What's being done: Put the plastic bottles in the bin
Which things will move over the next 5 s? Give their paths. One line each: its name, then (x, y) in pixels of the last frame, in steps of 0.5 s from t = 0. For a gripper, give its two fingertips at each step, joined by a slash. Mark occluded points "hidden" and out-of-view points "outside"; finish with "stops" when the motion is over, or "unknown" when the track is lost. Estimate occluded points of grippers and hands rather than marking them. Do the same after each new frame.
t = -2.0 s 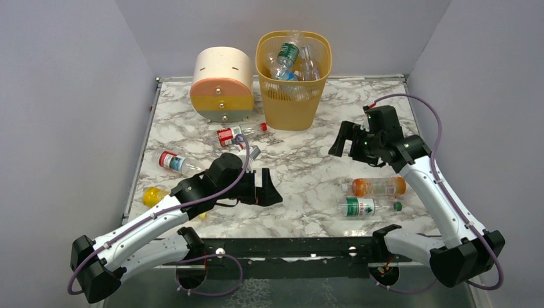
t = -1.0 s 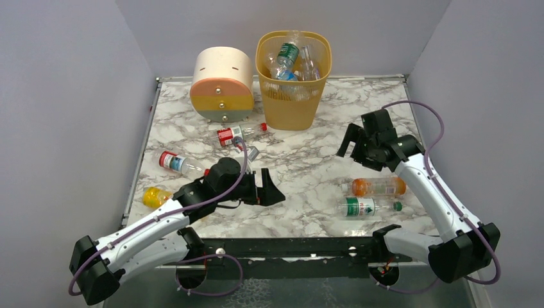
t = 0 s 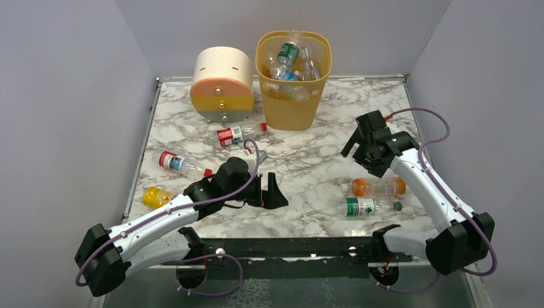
orange-label plastic bottle: (375, 186) (375, 186) (375, 186) (375, 186) (375, 186) (374, 177) (372, 160) (371, 144) (352, 95) (330, 50) (316, 35)
robot's left gripper: (271, 199)/(288, 203) (271, 199)/(287, 206) (270, 201)/(286, 208) (266, 199)/(282, 207) (257, 201)/(273, 208) (254, 199)/(271, 205) (247, 201)/(264, 206) (245, 201)/(263, 204) (247, 202)/(266, 204) (251, 200)/(270, 203) (252, 201)/(271, 203)
robot's right gripper: (347, 155)/(369, 170) (354, 171)/(374, 190) (355, 179)/(369, 199) (357, 174)/(368, 195) (362, 175)/(371, 196) (359, 178)/(367, 191) (355, 165)/(365, 177) (351, 144)/(363, 155) (341, 95)/(353, 106) (309, 49)/(322, 57) (296, 43)/(311, 48)

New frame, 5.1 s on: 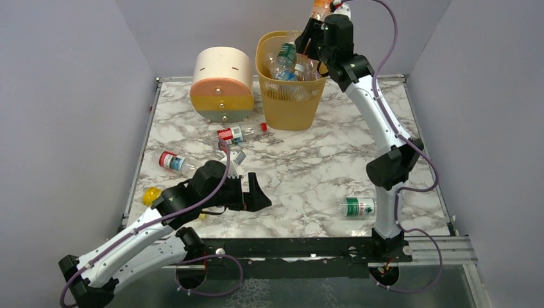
orange-label plastic bottle: (313, 32) (307, 36) (304, 41) (309, 53) (312, 60) stops
robot's left gripper: (252, 201)/(271, 204) (254, 199)/(274, 202) (255, 200)/(274, 202) (254, 199)/(273, 202) (253, 200)/(272, 203) (248, 201)/(265, 205) (246, 203)/(263, 206) (253, 205)/(271, 207) (276, 201)/(294, 205) (320, 194)/(334, 207) (340, 198)/(351, 217)
robot's right gripper: (298, 40)/(313, 44) (298, 36)/(314, 38) (290, 49)/(306, 50) (290, 47)/(313, 49) (297, 44)/(323, 47) (319, 78)/(344, 81) (317, 115)/(339, 119) (311, 127)/(333, 132) (318, 129)/(341, 138) (326, 108)/(348, 121) (333, 107)/(354, 120)

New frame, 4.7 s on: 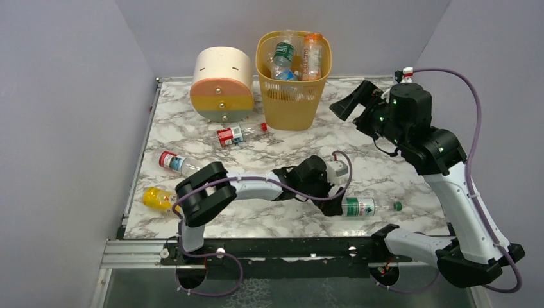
green-capped clear bottle: (367, 207) (367, 207) (362, 203) (335, 198) (308, 193) (298, 192) (294, 201) (292, 201) (295, 188) (303, 168) (299, 166)
robot's left gripper: (331, 196)/(343, 213) (345, 199)/(355, 218) (347, 200)/(355, 215) (314, 204)/(324, 217) (292, 199)/(305, 211) (283, 199)/(296, 211) (285, 194)/(299, 206) (283, 195)/(298, 206) (284, 176)/(299, 185) (287, 174)/(302, 182) (270, 173)/(287, 180)
robot's right gripper: (332, 105)/(353, 118) (332, 108)/(354, 120) (330, 112)/(352, 124) (326, 104)/(348, 116) (321, 102)/(342, 115) (313, 112)/(332, 125) (309, 123)/(329, 135) (312, 155)/(331, 165) (313, 169)/(329, 175) (309, 174)/(326, 179) (294, 153)/(313, 159)

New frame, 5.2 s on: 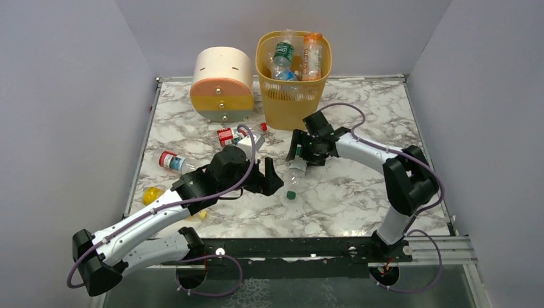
green-capped clear bottle: (298, 166) (295, 165) (291, 131) (286, 68) (307, 23) (305, 22) (296, 52) (294, 60) stops
robot's left gripper: (265, 176)/(283, 183) (258, 180)/(276, 186) (252, 181)/(271, 187) (252, 181)/(271, 187) (251, 181)/(270, 187) (252, 182)/(272, 187) (252, 182)/(272, 187) (251, 181)/(272, 187) (243, 173)/(267, 180) (229, 146)/(254, 153) (224, 136)/(246, 148)
robot's right gripper: (287, 159)/(306, 164) (287, 166)/(300, 168) (286, 131)/(298, 132) (280, 68)/(294, 68) (300, 24)/(314, 26) (297, 30)/(314, 29) (294, 45)/(318, 43) (315, 27)/(342, 27) (311, 100)/(334, 101) (312, 117)/(332, 118) (308, 126)/(328, 126)

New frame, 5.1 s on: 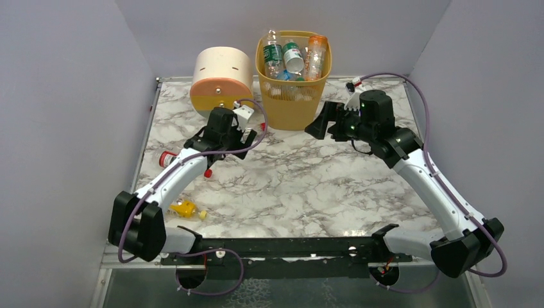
red-capped clear bottle: (238, 134) (238, 134) (237, 133) (237, 133) (238, 133) (240, 123) (250, 70) (277, 41) (282, 38) (285, 44) (285, 54)
robot's left gripper: (225, 134)/(245, 147) (222, 124)/(240, 139) (225, 129)/(241, 143) (227, 137)/(239, 147) (231, 146)/(243, 153) (228, 138)/(243, 141) (243, 80)/(258, 83) (271, 52)/(283, 54) (277, 44)/(288, 46) (277, 48)/(290, 51) (273, 57)/(291, 61)
robot's right gripper: (307, 128)/(327, 129) (304, 132)/(324, 131) (304, 132)/(324, 131) (306, 140)/(325, 138) (308, 143)/(327, 142) (311, 143)/(330, 142) (317, 144)/(336, 142) (320, 147)/(339, 145) (321, 149)/(340, 148) (319, 153)/(339, 152) (319, 152)/(338, 152)

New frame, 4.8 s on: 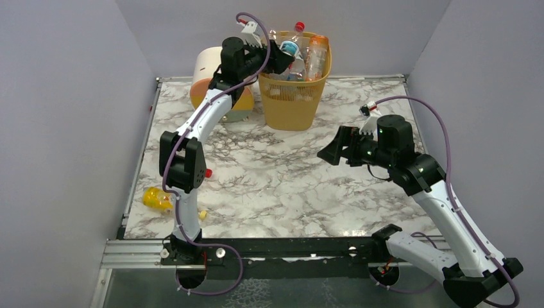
red-capped clear bottle: (287, 52) (281, 56) stops
robot's left gripper: (275, 52)/(290, 55) (268, 57)/(287, 60) (264, 51)/(284, 55) (234, 40)/(257, 41) (193, 99)/(214, 91) (186, 155)/(204, 137) (179, 169)/(195, 147) (178, 180)/(191, 156) (178, 178)/(192, 154) stops
robot's right gripper: (319, 152)/(338, 152) (319, 152)/(338, 152) (320, 153)/(340, 152) (321, 153)/(340, 153) (315, 159)/(332, 158) (299, 165)/(315, 162) (251, 190)/(267, 178) (212, 177)/(224, 163) (206, 178)/(215, 164) (203, 178)/(211, 166) (199, 176)/(205, 166)

